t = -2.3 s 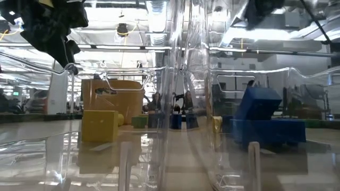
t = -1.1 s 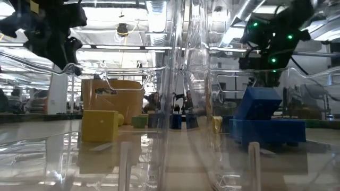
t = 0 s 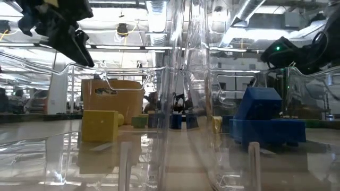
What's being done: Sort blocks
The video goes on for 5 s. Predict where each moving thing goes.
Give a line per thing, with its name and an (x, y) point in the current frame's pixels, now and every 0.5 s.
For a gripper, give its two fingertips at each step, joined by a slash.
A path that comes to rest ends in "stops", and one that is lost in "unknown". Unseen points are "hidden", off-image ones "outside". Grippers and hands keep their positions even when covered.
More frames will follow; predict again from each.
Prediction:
red block: hidden hidden (234, 99) (198, 30) (181, 11) (177, 8) (177, 8) (178, 8) (178, 8) (168, 10) (134, 30)
robot's left gripper: (93, 65)/(87, 64) (91, 66)/(86, 65) (99, 61)/(95, 62) (132, 29)/(134, 30) (157, 21)/(162, 19) (168, 10)/(168, 1) (169, 8)/outside (169, 7)/outside (169, 10)/(169, 5) (169, 15)/(169, 9) (143, 36)/(144, 32)
robot's right gripper: (247, 123)/(245, 120) (243, 126)/(242, 125) (231, 93)/(231, 95) (194, 8)/(195, 13) outside/(173, 1) outside outside outside outside outside outside

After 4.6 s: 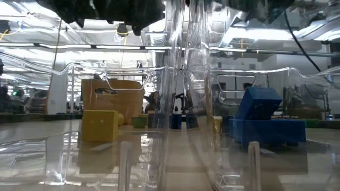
red block: (166, 10) (126, 36) hidden (104, 93) (104, 94) hidden hidden hidden hidden hidden hidden
robot's left gripper: (168, 16)/(168, 11) (133, 46)/(135, 43) (124, 83)/(127, 82) (107, 100)/(108, 99) (101, 102)/(102, 100) (109, 90)/(111, 89) (134, 49)/(136, 48) (138, 21)/(138, 18) (130, 28)/(130, 26) (143, 42)/(141, 42) (156, 79)/(146, 79)
robot's right gripper: outside outside outside outside outside outside outside (219, 6)/(225, 11) (244, 66)/(248, 69) (238, 63)/(243, 66) (237, 71)/(244, 73)

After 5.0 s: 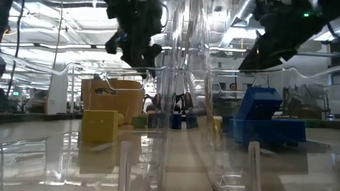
red block: hidden hidden hidden hidden hidden hidden (170, 98) (142, 83) (125, 74) hidden hidden
robot's left gripper: (156, 79)/(146, 79) (174, 81)/(172, 79) (166, 105)/(169, 103) (168, 108)/(174, 107) (165, 120)/(170, 122) (168, 120)/(170, 120) (174, 79)/(175, 78) (144, 62)/(146, 61) (120, 92)/(121, 92) (114, 100)/(116, 100) (132, 72)/(134, 72)
robot's right gripper: (237, 71)/(244, 73) (253, 59)/(260, 62) (255, 50)/(262, 54) (255, 48)/(263, 53) (256, 48)/(263, 53) (256, 48)/(263, 53) (256, 48)/(263, 53) (256, 47)/(263, 52) stops

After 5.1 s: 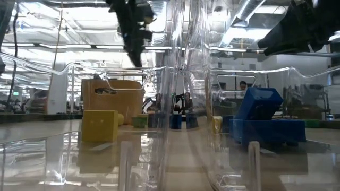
long yellow block: (148, 120) (148, 120) (148, 120) (148, 120) (154, 104) (164, 76) (153, 71) (128, 81) (104, 91) (111, 102) (118, 113)
robot's left gripper: (140, 70)/(141, 71) (151, 95)/(151, 94) (155, 107)/(154, 108) (152, 114)/(151, 114) (150, 119)/(149, 119) (170, 93)/(169, 93) (177, 23)/(174, 18) (139, 53)/(129, 46) (116, 95)/(105, 92) (123, 101)/(111, 98) (153, 35)/(142, 26)

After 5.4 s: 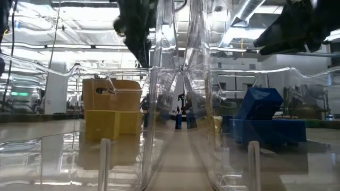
blue block: (173, 121) (173, 121) (173, 121) (173, 122) (174, 122) (175, 122) (176, 116) (178, 105) (180, 83) (215, 23) (247, 49)
robot's left gripper: (153, 73)/(149, 70) (154, 97)/(148, 96) (159, 111)/(151, 113) (154, 122)/(147, 124) (154, 119)/(146, 120) (165, 115)/(151, 119) (173, 116)/(157, 119) (167, 117)/(163, 118) (173, 81)/(170, 82) (198, 30)/(193, 30) (236, 41)/(233, 38)
robot's right gripper: (253, 44)/(260, 51) (253, 44)/(260, 51) (254, 44)/(261, 51) (254, 44)/(261, 51) (254, 44)/(261, 51) (254, 44)/(261, 51) (254, 44)/(261, 51) (254, 44)/(261, 51) (255, 44)/(261, 51) (264, 22)/(270, 32) (263, 19)/(270, 31)

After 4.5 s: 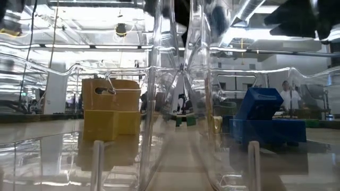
blue block: (215, 23) (247, 49) (239, 115) (234, 130) stops
blue block: (258, 106) (258, 106) (257, 105) (260, 112) stops
blue block: (269, 131) (269, 131) (271, 132) (275, 133) stops
robot's left gripper: (198, 30)/(193, 30) (236, 41)/(233, 38) (243, 58)/(238, 52) (201, 30)/(195, 25) (136, 26)/(132, 23) (132, 47)/(129, 48) (135, 50)/(132, 51) (131, 55)/(128, 57) (130, 58)/(126, 61) (128, 60)/(125, 63) (128, 60)/(124, 64)
robot's right gripper: (264, 22)/(270, 32) (263, 19)/(270, 31) (265, 18)/(271, 30) (273, 5)/(276, 19) (271, 38)/(273, 41) outside outside outside outside outside outside

